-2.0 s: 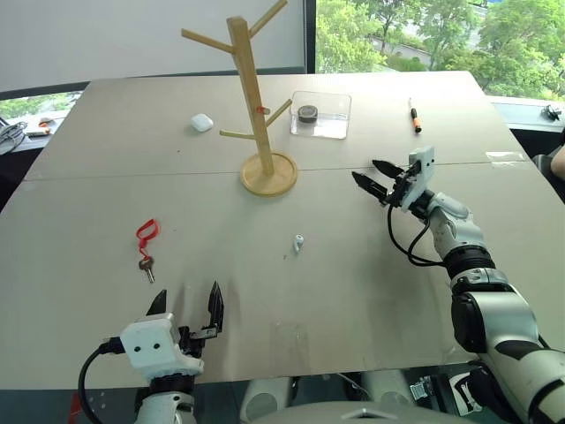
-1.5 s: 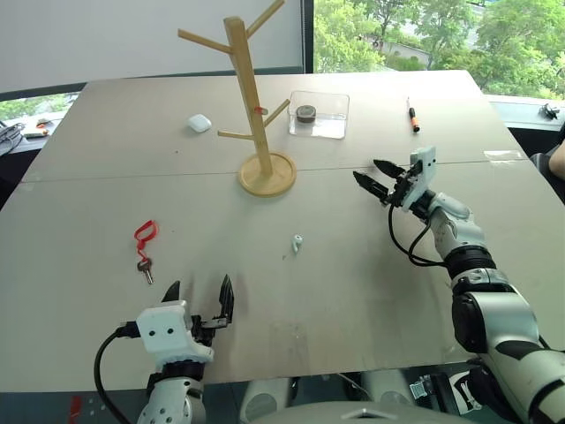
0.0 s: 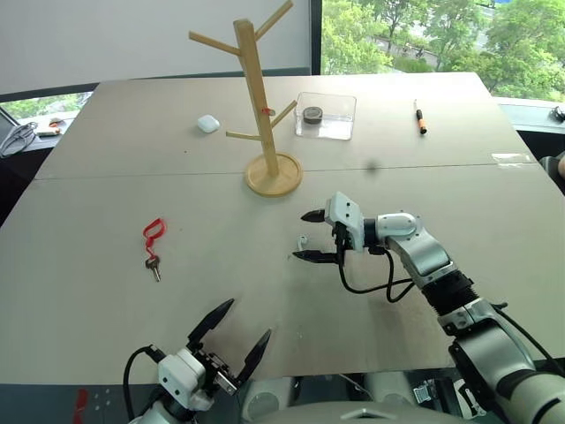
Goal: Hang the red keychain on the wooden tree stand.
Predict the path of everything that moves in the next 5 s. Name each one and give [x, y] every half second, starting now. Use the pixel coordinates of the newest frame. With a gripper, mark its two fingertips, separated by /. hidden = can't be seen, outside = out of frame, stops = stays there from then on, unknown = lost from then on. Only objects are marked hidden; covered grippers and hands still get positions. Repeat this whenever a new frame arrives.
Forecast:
white earbud: [302, 242] [295, 244] [289, 241] [287, 241] [287, 241] [292, 226] [318, 177] hidden hidden hidden hidden
left gripper: [234, 299]/[271, 329] [238, 302]/[275, 332] [237, 300]/[275, 331] [236, 298]/[274, 329] [233, 296]/[270, 324] [220, 288]/[260, 310] [226, 273]/[265, 295] [239, 255]/[275, 280] [242, 252]/[277, 277] [245, 248]/[281, 274] [188, 239]/[230, 244]
right gripper: [292, 253]/[300, 218] [296, 249]/[299, 234] [293, 250]/[297, 236] [287, 257]/[293, 228] [282, 254]/[289, 225] [288, 230]/[291, 220] [337, 174]/[341, 168] [430, 156]/[436, 149] [460, 163]/[476, 157] [479, 166]/[510, 160] [434, 197]/[453, 176]

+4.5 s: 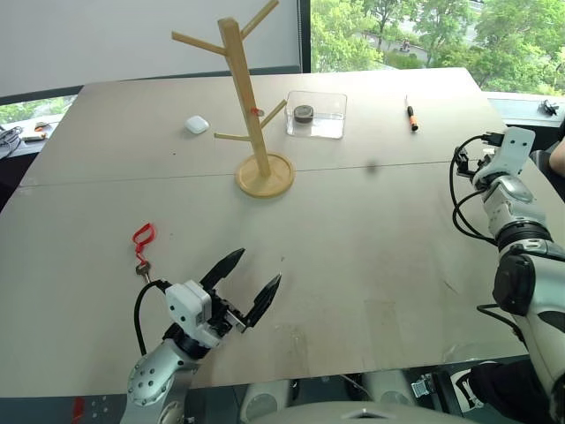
red keychain with key: [143, 252] [146, 249] [149, 247] [151, 246] [151, 245] [152, 243] [166, 220] [196, 167] [249, 138] [267, 133] [270, 133]
left gripper: [245, 248]/[281, 274] [188, 239]/[230, 244] [131, 229]/[180, 214] [114, 254]/[161, 241] [123, 243]/[165, 232] [135, 237]/[171, 232] [165, 217]/[172, 216] [189, 168]/[196, 168] [243, 139]/[248, 139] [262, 133]/[267, 133] [255, 132]/[271, 135]
right gripper: [479, 166]/[510, 160] [434, 197]/[453, 176] [389, 227]/[396, 193] [374, 259]/[372, 217] [371, 266]/[371, 223] [365, 271]/[367, 228] [368, 250]/[373, 209] [376, 207]/[387, 168] [381, 172]/[396, 133] [381, 164]/[398, 126] [379, 162]/[398, 126]

